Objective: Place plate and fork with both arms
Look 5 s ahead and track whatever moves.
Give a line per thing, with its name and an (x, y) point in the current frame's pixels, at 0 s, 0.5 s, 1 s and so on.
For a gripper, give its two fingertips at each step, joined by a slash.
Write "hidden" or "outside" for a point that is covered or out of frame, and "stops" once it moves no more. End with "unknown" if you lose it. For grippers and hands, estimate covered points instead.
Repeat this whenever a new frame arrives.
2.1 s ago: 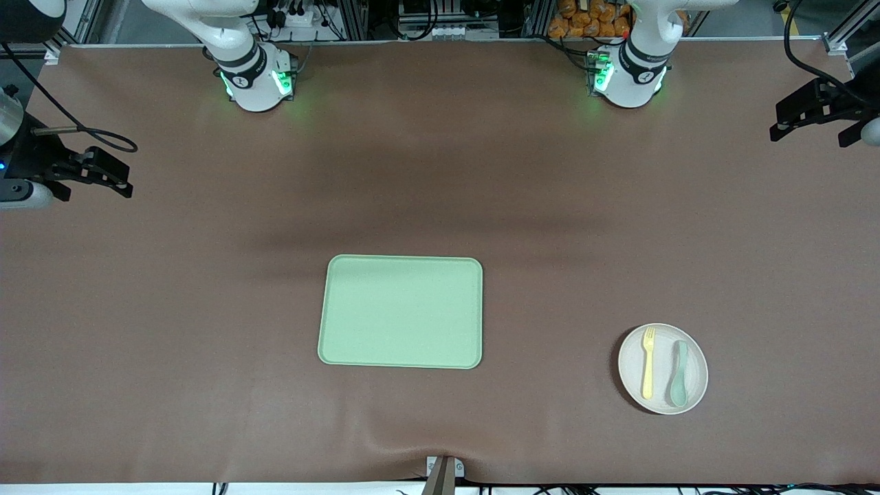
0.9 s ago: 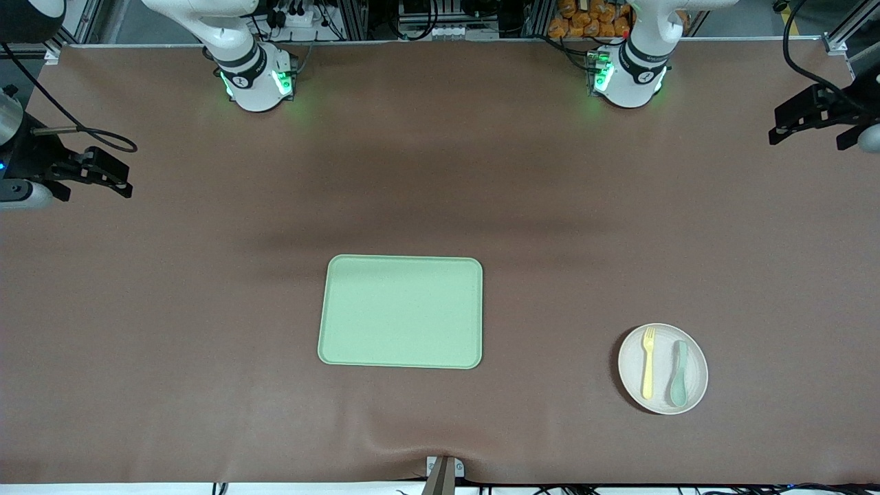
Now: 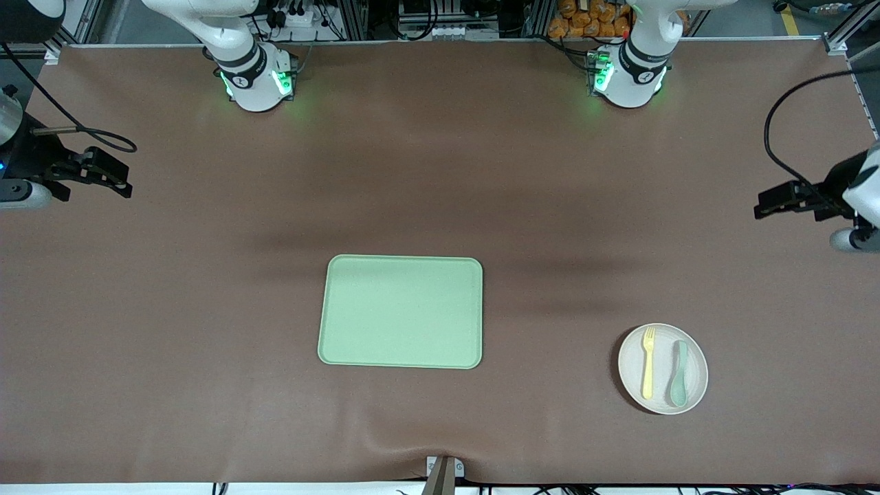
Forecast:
round beige plate: (663, 368) (663, 368) (663, 368) (663, 368) (663, 368) (663, 368) (663, 369) (660, 372) (643, 374) (581, 357) (494, 334)
yellow fork: (648, 363) (648, 363) (648, 363) (648, 363) (648, 363) (648, 363) (648, 363) (644, 365) (626, 369) (564, 353) (479, 329)
pale green spoon: (679, 374) (679, 374) (679, 374) (679, 374) (679, 374) (679, 374) (680, 375) (677, 377) (663, 378) (602, 362) (515, 339)
robot's left gripper: (757, 215)/(812, 216) (747, 277)/(796, 275) (738, 336)/(780, 331) (720, 367)/(759, 362) (702, 370)/(739, 366) (691, 370)/(727, 366) (693, 371)/(706, 370) (699, 376)/(704, 376) (691, 375)/(693, 375) (635, 359)/(637, 359) (525, 326)/(527, 325)

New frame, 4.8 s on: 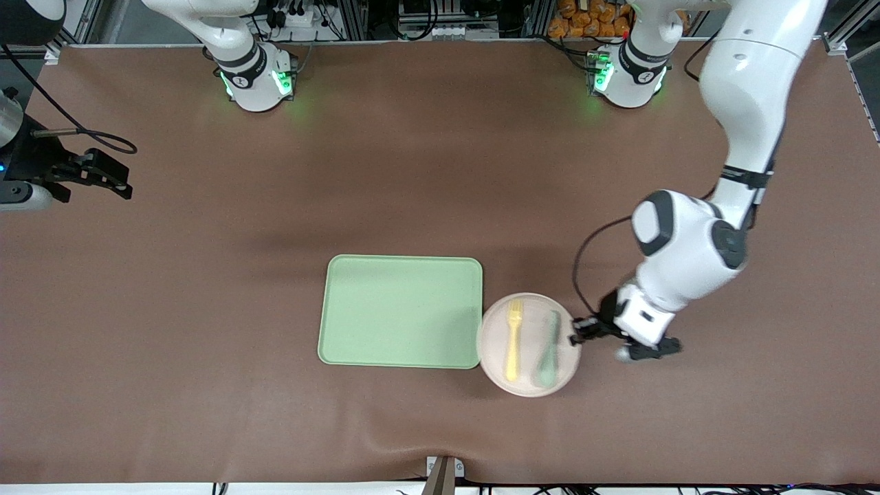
round beige plate: (529, 344) (453, 322) (429, 327) (412, 327) (406, 320) (403, 314) stops
yellow fork: (513, 340) (439, 317) (417, 323) (402, 324) (396, 318) (394, 313) stops
pale green spoon: (550, 349) (474, 326) (449, 331) (432, 331) (425, 325) stops
robot's left gripper: (570, 342)/(572, 341) (494, 319)/(496, 319) (468, 323)/(470, 323) (452, 322)/(454, 322) (444, 316)/(446, 316) (441, 312)/(443, 311) (430, 314)/(451, 312) (447, 328)/(483, 322) (541, 337)/(580, 327) (627, 311)/(669, 303) (715, 260)/(764, 252)
robot's right gripper: (70, 195)/(128, 192) (71, 196)/(129, 193) (71, 196)/(129, 194) (73, 197)/(130, 194) (73, 197)/(130, 194) (73, 197)/(130, 195) (73, 197)/(130, 195) (96, 207)/(150, 204) (180, 256)/(231, 251) (230, 292)/(278, 288) (290, 311)/(335, 307)

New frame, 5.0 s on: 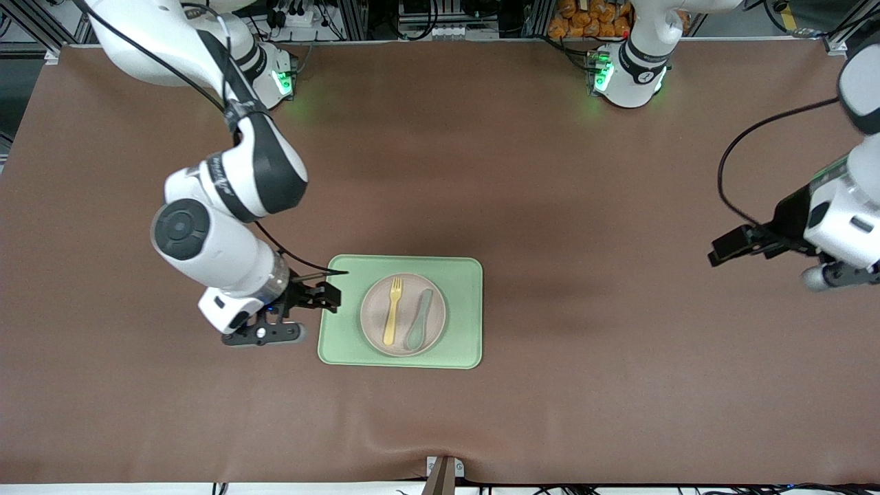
yellow fork: (392, 311) (392, 311) (392, 311) (392, 311) (392, 311) (392, 311) (392, 311) (387, 316) (360, 322) (343, 324) (343, 318)
robot's left gripper: (713, 261)/(762, 253) (746, 197)/(801, 193) (751, 166)/(809, 167) (736, 158)/(794, 160) (748, 155)/(811, 158) (732, 164)/(792, 169) stops
robot's right gripper: (289, 311)/(333, 307) (333, 317)/(374, 314) (363, 319)/(396, 316) (367, 316)/(394, 316) (374, 314)/(397, 315) (379, 314)/(396, 315) (385, 314)/(392, 315) (380, 318)/(388, 318) (353, 328)/(360, 328) (333, 323)/(340, 323) (330, 314)/(347, 314)

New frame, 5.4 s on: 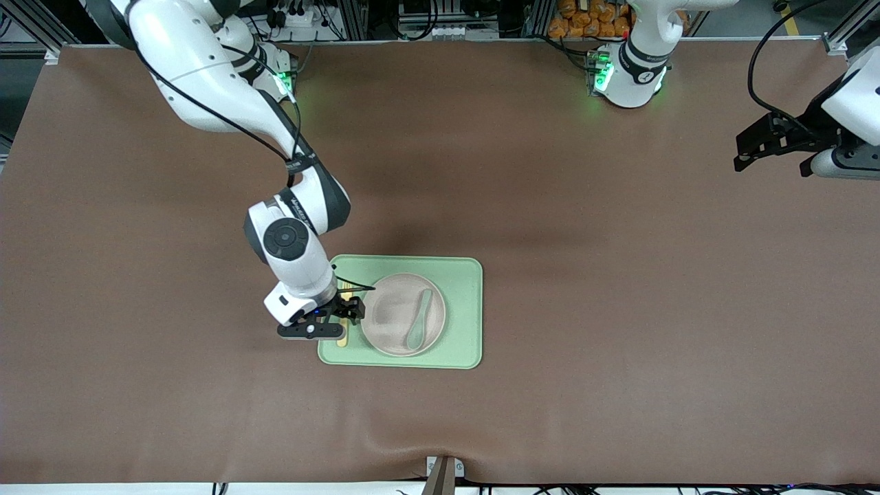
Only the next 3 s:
robot's right gripper: (313, 318)/(349, 318) (250, 312)/(294, 316) (172, 300)/(221, 304) (132, 255)/(183, 260) (102, 215)/(158, 217) (50, 206)/(111, 208) (43, 211)/(104, 212)

